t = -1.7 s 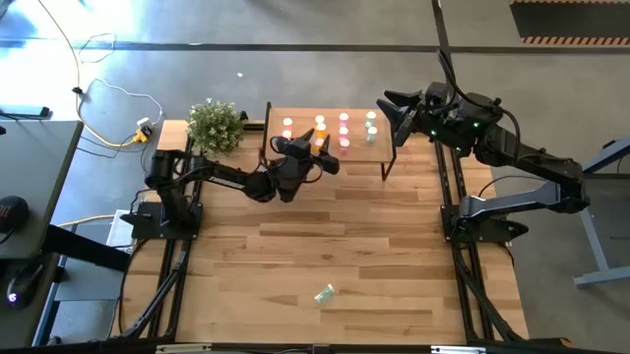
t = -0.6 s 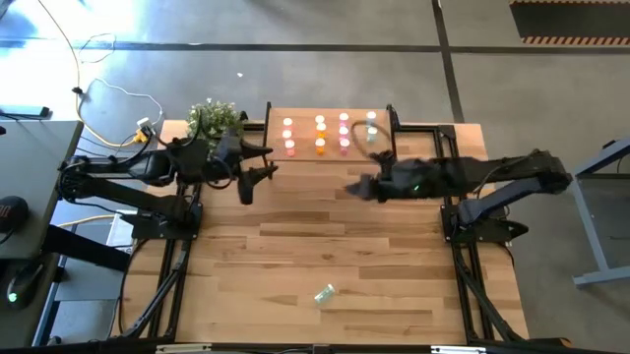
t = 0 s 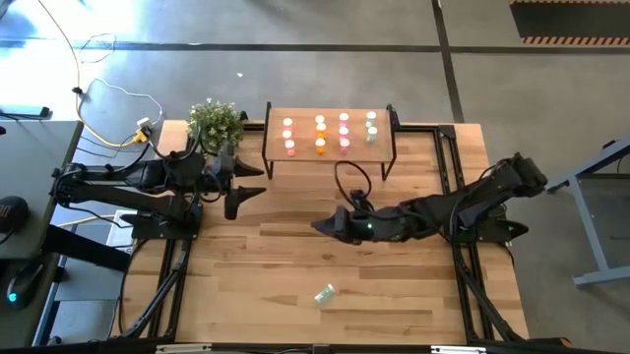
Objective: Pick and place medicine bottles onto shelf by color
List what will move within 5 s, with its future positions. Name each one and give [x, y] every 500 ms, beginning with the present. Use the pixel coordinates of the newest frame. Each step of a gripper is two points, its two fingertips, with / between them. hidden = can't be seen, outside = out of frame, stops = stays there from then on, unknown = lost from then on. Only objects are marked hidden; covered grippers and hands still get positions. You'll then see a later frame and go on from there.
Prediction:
green medicine bottle: [324, 293] [324, 293] [324, 293] hidden hidden hidden hidden hidden [330, 297] [334, 298] [329, 278]
robot's right gripper: [312, 224]/[317, 227] [324, 224]/[331, 225] [336, 274]/[346, 274] [312, 299]/[322, 303] [311, 302]/[322, 307] [314, 301]/[324, 306] [316, 293]/[326, 298] [317, 294]/[327, 299] [327, 296]/[338, 300] [332, 291]/[343, 295] [334, 290]/[341, 292]

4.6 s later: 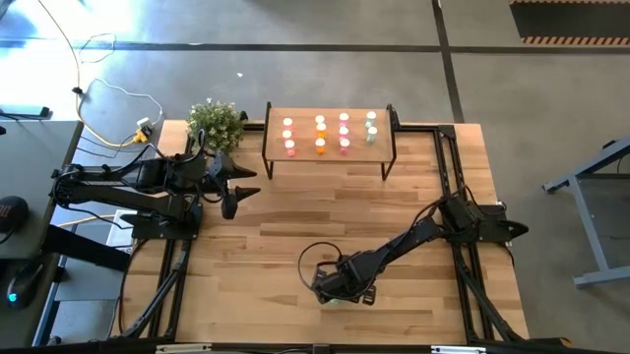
green medicine bottle: [335, 298] [328, 275] [322, 253] [320, 227] [337, 187] [360, 157] [392, 158] [388, 160] [376, 160] [370, 151] [369, 149]
robot's left gripper: [257, 175]/[261, 189] [258, 175]/[261, 189] [258, 175]/[261, 189] [258, 174]/[261, 189] [258, 174]/[261, 189] [259, 162]/[263, 178] [255, 149]/[261, 165] stops
robot's right gripper: [332, 291]/[343, 294] [334, 290]/[340, 292] [323, 277]/[329, 278] [311, 228]/[316, 228] [327, 186]/[333, 185] [356, 147]/[363, 146] [392, 149]/[398, 148] [383, 163]/[389, 162] [371, 155]/[377, 155] [364, 150]/[369, 149] [364, 149]/[369, 148]

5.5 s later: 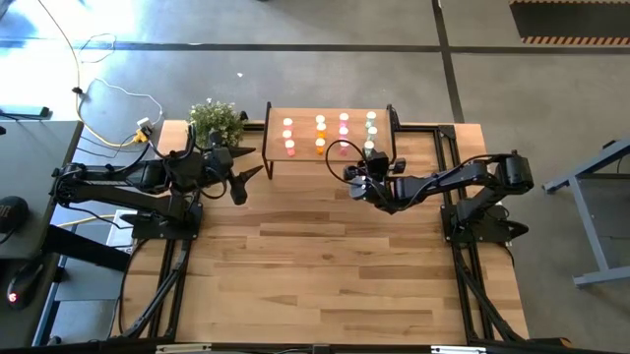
robot's left gripper: [257, 150]/[264, 165] [257, 150]/[264, 165] [257, 150]/[264, 165] [257, 150]/[264, 165] [257, 150]/[264, 165] [253, 144]/[262, 158] [247, 132]/[257, 143] [248, 132]/[258, 144] [248, 132]/[258, 144] [247, 131]/[257, 143] [251, 119]/[261, 130]
robot's right gripper: [364, 148]/[370, 148] [362, 148]/[372, 147] [359, 147]/[372, 145] [359, 134]/[373, 133] [361, 112]/[375, 109] [380, 120]/[393, 116] [364, 147]/[376, 145] [365, 149]/[377, 147] [369, 145]/[381, 143] [368, 140]/[380, 138] [366, 109]/[379, 105]

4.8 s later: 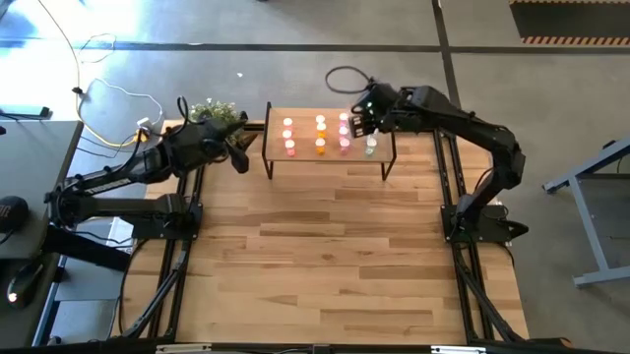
robot's left gripper: [248, 122]/[258, 134] [256, 117]/[265, 128] [267, 111]/[273, 124] [274, 107]/[279, 119] [277, 101]/[281, 113] [282, 109]/[284, 121] [286, 115]/[287, 126] stops
robot's right gripper: [365, 125]/[377, 122] [367, 81]/[379, 74] [351, 84]/[360, 75] stops

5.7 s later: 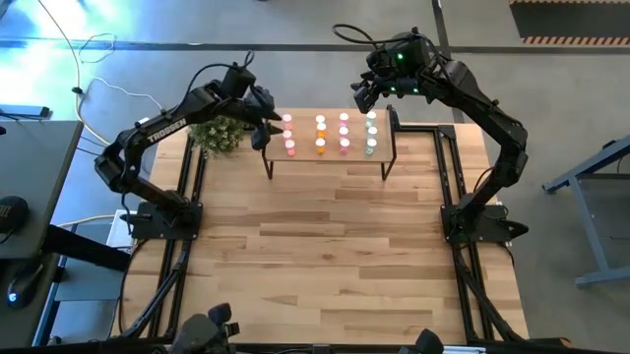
robot's left gripper: [281, 121]/[283, 132] [283, 128]/[284, 139] [283, 128]/[284, 139] [283, 128]/[284, 139] [284, 128]/[286, 140] [284, 127]/[286, 139] [284, 125]/[286, 136] [285, 122]/[288, 134] [296, 124]/[297, 137] [299, 131]/[301, 143] [297, 132]/[298, 144]

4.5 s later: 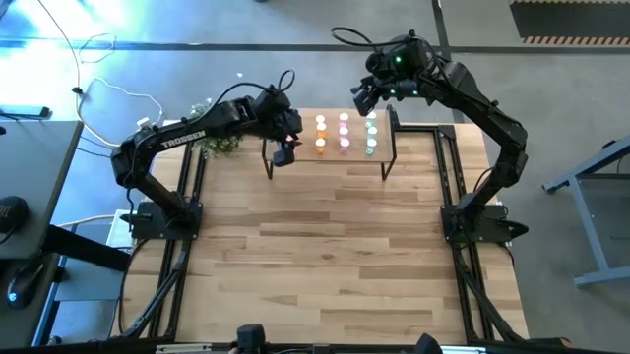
robot's left gripper: [299, 131]/[301, 143] [297, 132]/[298, 144] [295, 132]/[297, 145] [294, 131]/[296, 144] [293, 133]/[294, 145] [289, 133]/[291, 146] [292, 125]/[294, 138] [278, 150]/[279, 163] [261, 181]/[262, 194] [249, 191]/[249, 203] [249, 193]/[249, 204]
robot's right gripper: [352, 90]/[361, 82] [352, 90]/[361, 82] [352, 90]/[361, 82] [352, 90]/[361, 82] [350, 92]/[359, 84] [350, 92]/[359, 84] [350, 92]/[359, 84] [340, 111]/[347, 101] [338, 114]/[344, 103] [357, 119]/[363, 107] [393, 152]/[397, 142]

